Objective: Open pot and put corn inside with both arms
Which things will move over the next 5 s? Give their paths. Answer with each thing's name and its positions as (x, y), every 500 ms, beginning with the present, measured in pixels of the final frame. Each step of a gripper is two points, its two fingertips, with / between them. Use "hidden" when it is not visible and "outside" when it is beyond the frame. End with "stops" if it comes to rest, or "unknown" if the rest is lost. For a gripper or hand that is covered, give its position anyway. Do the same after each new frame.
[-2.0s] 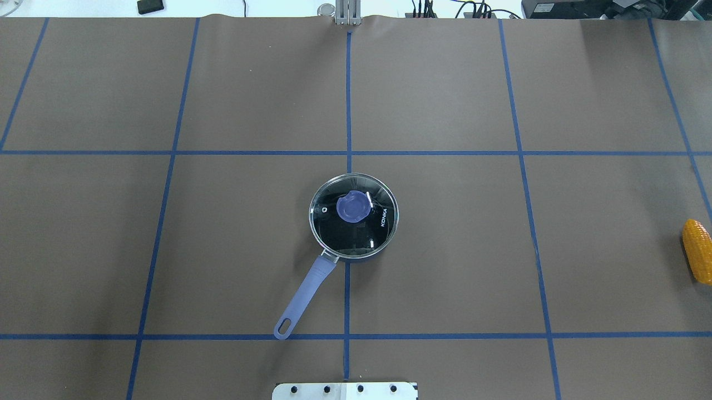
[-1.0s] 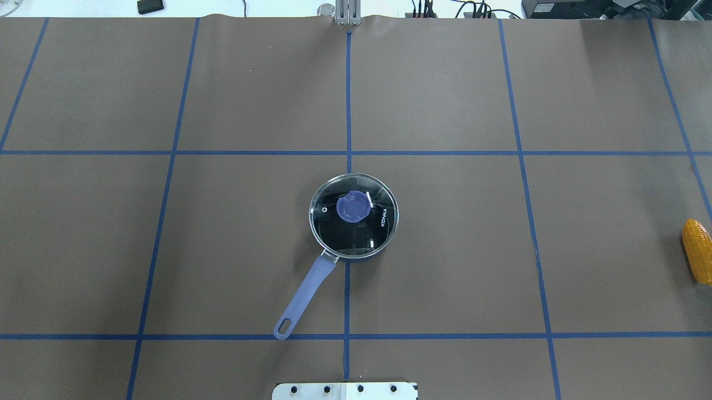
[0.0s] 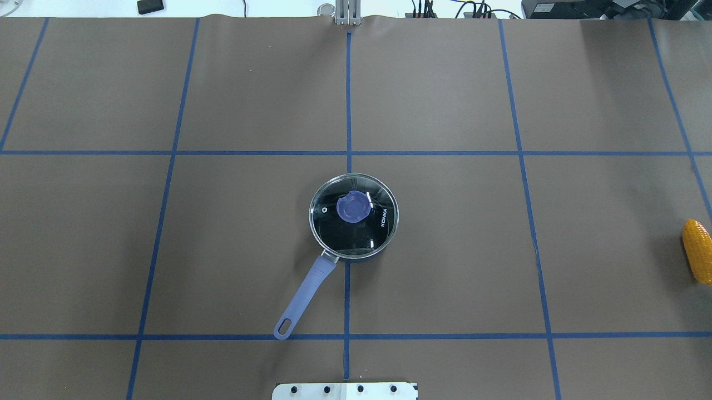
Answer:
glass lid with blue knob: (354, 216) (354, 216) (354, 216) (354, 216) (354, 216) (355, 215) (357, 212) (347, 209) (279, 201) (212, 200) (151, 216)
robot's left gripper: outside outside/(32, 88) (126, 107)/(175, 115) (249, 160)/(301, 162) (322, 202)/(370, 198) (338, 211)/(385, 207) (339, 210)/(384, 206) (341, 201)/(374, 198) (286, 186)/(321, 188) (185, 185)/(218, 196) (103, 201)/(130, 217)
robot's right gripper: outside (702, 128)/outside (700, 142)/outside (701, 145)/outside (702, 145)/outside (702, 145)/outside (701, 145)/outside (699, 144)/outside (697, 144)/outside stops

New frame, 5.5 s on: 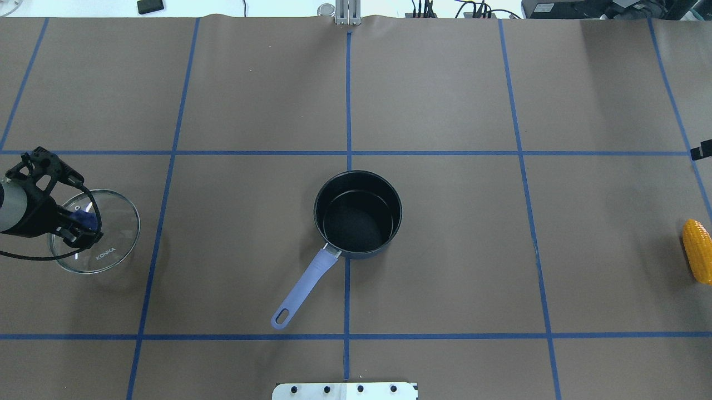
yellow corn cob: (698, 251) (698, 251) (698, 251) (698, 251) (698, 251) (698, 251) (696, 251) (671, 238) (618, 209) (536, 159) (434, 159)
robot's left gripper: (76, 218)/(99, 235) (81, 226)/(101, 243) (47, 200)/(78, 222) outside outside outside outside outside outside outside outside
robot's right gripper: (696, 150)/outside (695, 149)/outside (695, 149)/outside (698, 156)/outside (705, 190)/outside (708, 231)/outside (689, 245)/outside (680, 244)/(696, 243) (619, 212)/(634, 211) (528, 156)/(543, 157) (425, 151)/(442, 153)

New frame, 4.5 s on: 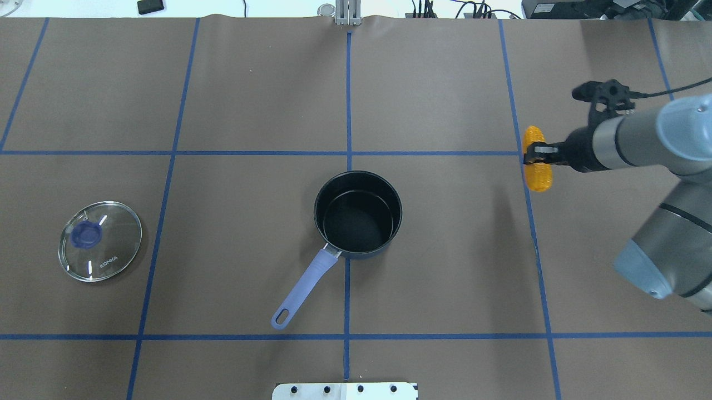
yellow corn cob: (536, 159) (434, 159) (370, 194) (349, 212) (345, 218) stops
robot's right gripper: (528, 156)/(543, 157) (425, 151)/(442, 153) (355, 190)/(373, 193) (335, 198)/(376, 205) (356, 155)/(401, 163) (478, 84)/(524, 84) (644, 85)/(690, 75) outside outside outside outside

